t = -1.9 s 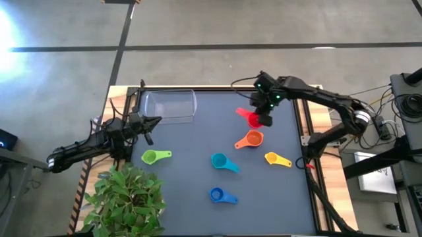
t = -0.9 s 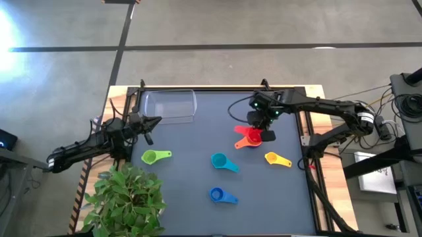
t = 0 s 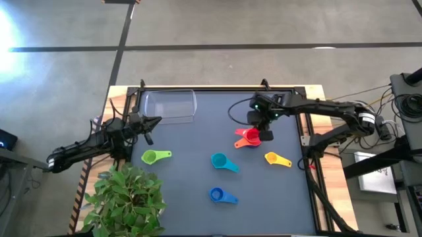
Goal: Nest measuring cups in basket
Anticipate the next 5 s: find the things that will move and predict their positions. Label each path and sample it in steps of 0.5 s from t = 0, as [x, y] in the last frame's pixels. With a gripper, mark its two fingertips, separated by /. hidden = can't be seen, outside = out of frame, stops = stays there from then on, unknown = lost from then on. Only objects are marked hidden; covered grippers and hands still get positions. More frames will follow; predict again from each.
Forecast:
robot's left gripper: [162, 118]/[162, 118] [162, 118]/[162, 118] [162, 118]/[162, 118] [162, 118]/[162, 118] [162, 118]/[162, 118] [161, 118]/[161, 118] [159, 112]/[159, 112] [166, 104]/[166, 104] [198, 129]/[198, 129] [208, 142]/[208, 142] [219, 161]/[219, 161]
robot's right gripper: [253, 127]/[252, 123] [245, 131]/[245, 128] [253, 135]/[253, 134] [255, 135]/[255, 133] [252, 145]/[252, 144] [256, 157]/[255, 156] stops

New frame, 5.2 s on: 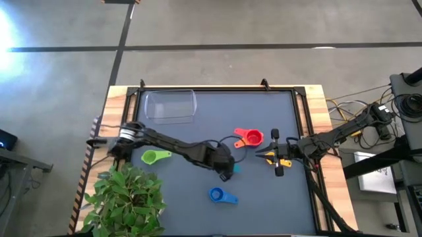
teal measuring cup: [224, 163] [223, 162] [222, 162] [221, 161] [221, 162] [221, 162] [221, 162] [217, 164] [222, 160] [232, 149] [243, 138]
robot's left gripper: [221, 161]/[224, 164] [223, 163]/[228, 173] [213, 159]/[217, 169] [206, 156]/[211, 165] [200, 155]/[208, 160] [203, 156]/[211, 160] [206, 157]/[214, 161] [209, 155]/[212, 157] [214, 148]/[214, 148] [229, 130]/[229, 130] [248, 129]/[248, 129]

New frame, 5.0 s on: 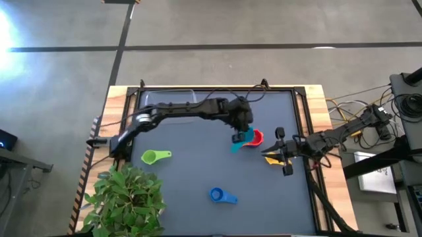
robot's left gripper: [248, 129]/[248, 129] [251, 131]/[251, 131] [250, 126]/[251, 131] [243, 129]/[245, 136] [240, 127]/[242, 133] [231, 129]/[234, 134] [230, 133]/[233, 137] [236, 137]/[239, 142] [235, 140]/[238, 145] [236, 143]/[239, 147] [237, 143]/[240, 148]
robot's right gripper: [262, 154]/[262, 152] [264, 155]/[264, 153] [264, 155]/[264, 153] [264, 155]/[264, 154] [265, 158]/[264, 156] [265, 157]/[265, 155] [265, 157]/[265, 155] [264, 154]/[264, 152] [263, 152]/[263, 150] [257, 154]/[257, 154] [251, 154]/[251, 154]

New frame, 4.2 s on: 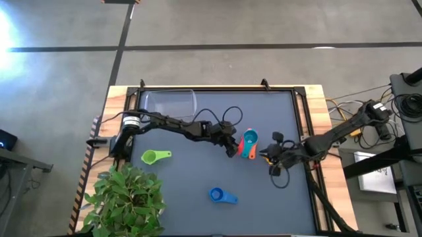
robot's left gripper: [236, 141]/[239, 146] [236, 143]/[239, 148] [237, 143]/[240, 148] [235, 138]/[239, 143] [231, 139]/[236, 144] [236, 142]/[245, 149] [237, 143]/[247, 151] [242, 147]/[252, 155] stops
robot's right gripper: [260, 154]/[260, 153] [256, 153]/[256, 153] [249, 155]/[249, 155] [254, 153]/[254, 153] [262, 148]/[262, 148] stops

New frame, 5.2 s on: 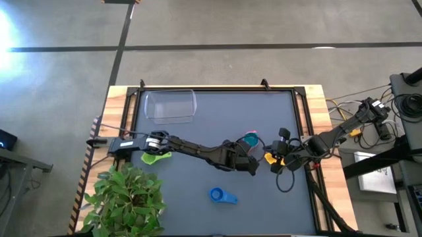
red measuring cup: [248, 144] [251, 141] [251, 141] [251, 141] [251, 141] [250, 142] [243, 141] [232, 142] [222, 144] [211, 145] [205, 149]
teal measuring cup: [247, 144] [250, 140] [250, 140] [250, 140] [250, 141] [250, 140] [242, 140] [232, 141] [221, 143] [210, 144] [204, 147]
robot's left gripper: [242, 148]/[252, 155] [241, 145]/[251, 153] [241, 145]/[251, 153] [241, 144]/[250, 151] [244, 145]/[248, 148] [243, 144]/[246, 148] [234, 142]/[237, 147] [225, 139]/[229, 144] [218, 143]/[221, 147] [202, 148]/[205, 152] [195, 154]/[198, 158]

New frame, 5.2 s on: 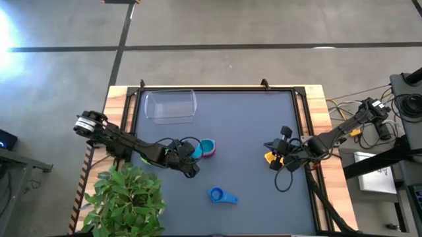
green measuring cup: [156, 157] [156, 157] [156, 157] [156, 157] hidden [163, 151] [184, 147] [199, 154] [208, 166] [201, 175] [196, 176]
robot's left gripper: [195, 155]/[199, 159] [187, 153]/[193, 160] [162, 151]/[169, 154] [155, 158]/[162, 160] [150, 159]/[156, 161] [163, 159]/[164, 159] [185, 150]/[185, 150] [203, 155]/[203, 155] [203, 171]/[203, 171] [194, 180]/[195, 181] [193, 178]/[195, 183]

